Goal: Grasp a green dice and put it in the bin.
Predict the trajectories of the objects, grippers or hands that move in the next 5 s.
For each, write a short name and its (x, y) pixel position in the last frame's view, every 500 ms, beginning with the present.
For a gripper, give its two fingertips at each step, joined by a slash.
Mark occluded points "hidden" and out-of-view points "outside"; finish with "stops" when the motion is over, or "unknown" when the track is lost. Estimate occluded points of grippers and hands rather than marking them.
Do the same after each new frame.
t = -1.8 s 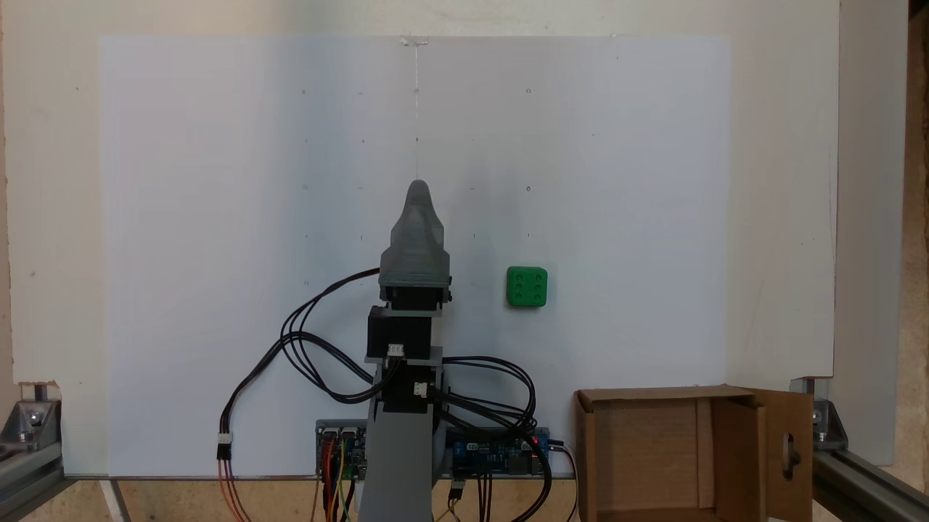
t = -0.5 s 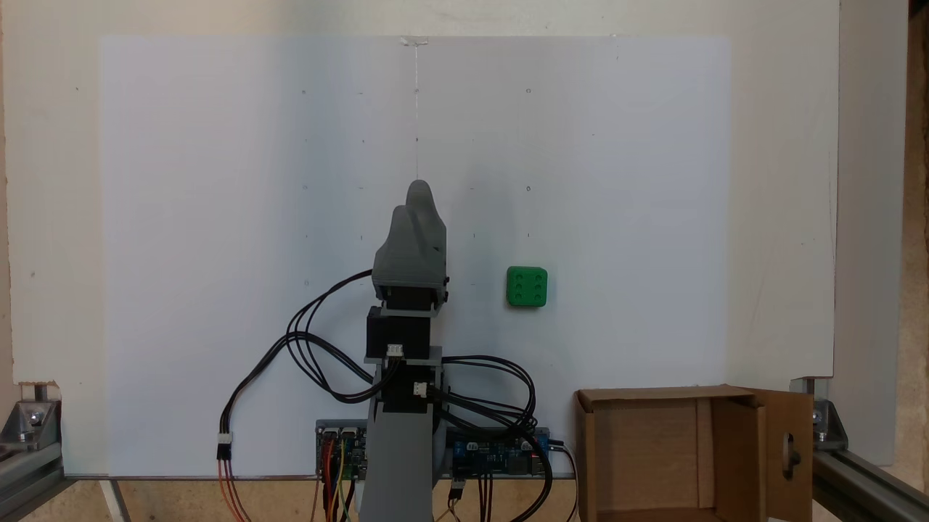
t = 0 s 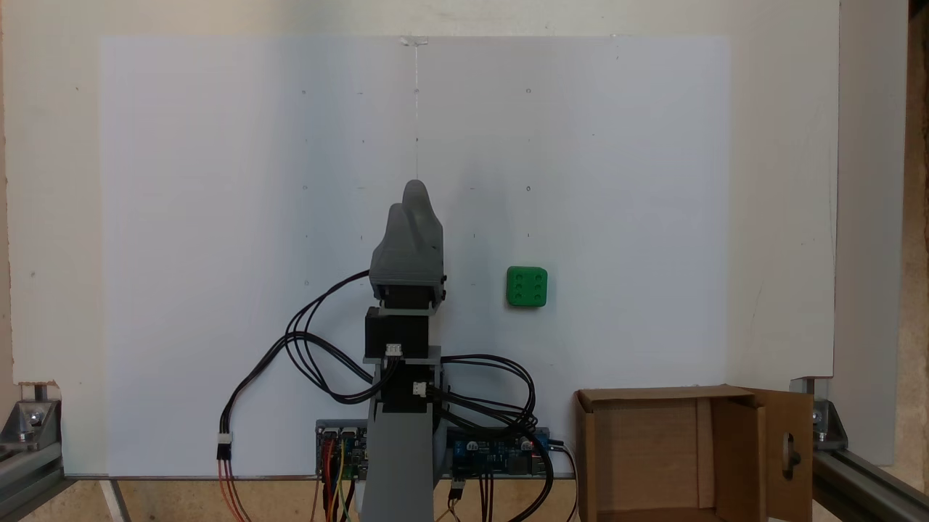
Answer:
grey robot gripper: (395, 206)/(415, 183) (399, 155)/(417, 170) (425, 142)/(422, 149) (463, 203)/(459, 211) (499, 254)/(493, 265) (523, 271)/(518, 283) (550, 271)/(537, 299) (554, 265)/(539, 305) (551, 259)/(539, 309) (548, 255)/(537, 310) (544, 257)/(533, 311)

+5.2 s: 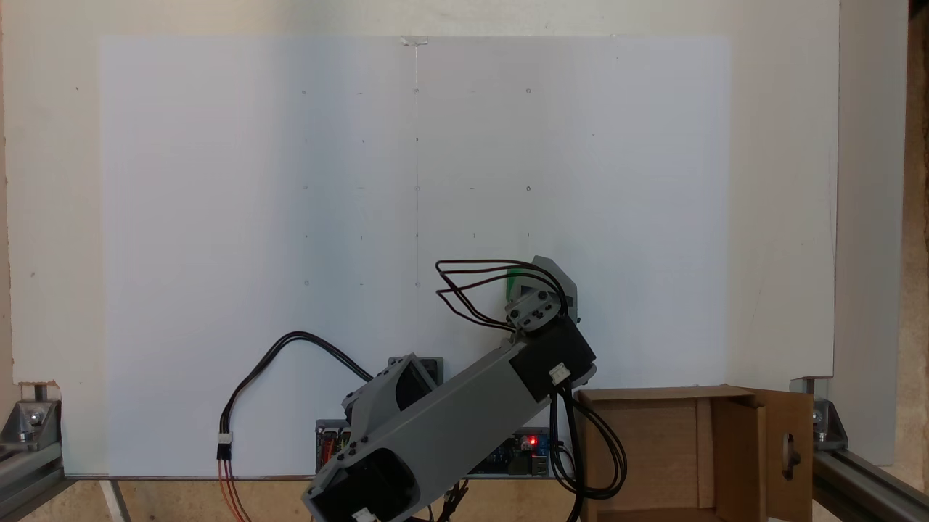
grey robot gripper: (541, 260)/(531, 312) (542, 255)/(532, 310) (543, 250)/(533, 309) (538, 251)/(530, 309) (532, 252)/(527, 310) (527, 253)/(524, 310) (523, 248)/(521, 307) (522, 248)/(520, 308) (528, 248)/(525, 309) (531, 242)/(526, 306) (534, 242)/(528, 306)

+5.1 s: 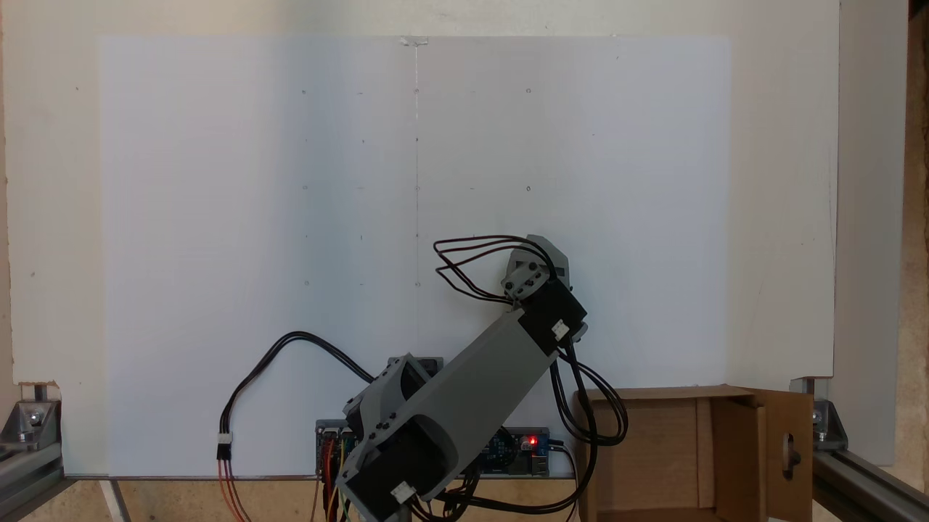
green dice: hidden hidden hidden hidden (579, 294) (653, 378) (699, 468) (678, 477) (637, 478) (629, 479) (629, 479)
grey robot gripper: (534, 242)/(528, 306) (533, 252)/(528, 306) (539, 261)/(532, 306) (550, 267)/(539, 307) (594, 280)/(558, 307) (680, 378)/(633, 384) (727, 480)/(677, 465) (758, 452)/(711, 439) (851, 351)/(808, 363) (549, 144)/(538, 157) (425, 152)/(425, 160)

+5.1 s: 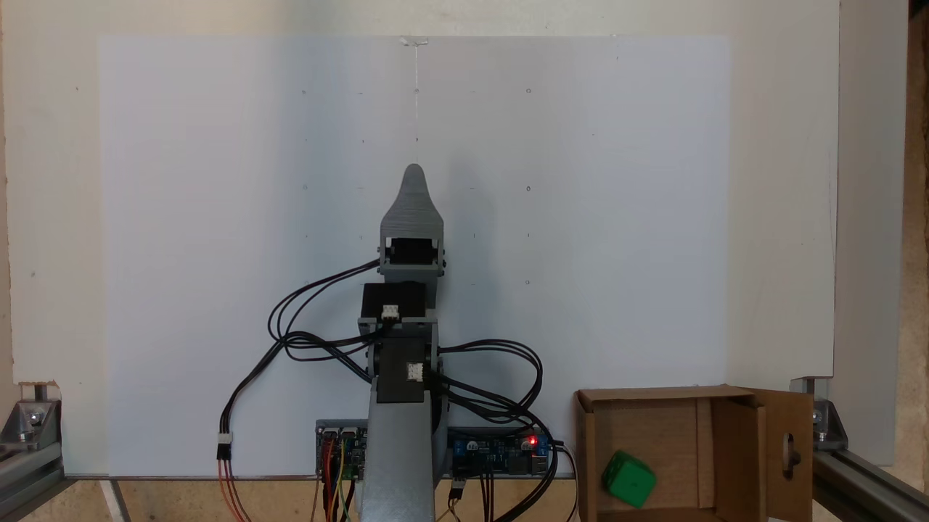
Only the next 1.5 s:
grey robot gripper: (414, 165)/(415, 173) (433, 178)/(430, 186) (422, 193)/(421, 183) (415, 202)/(415, 181)

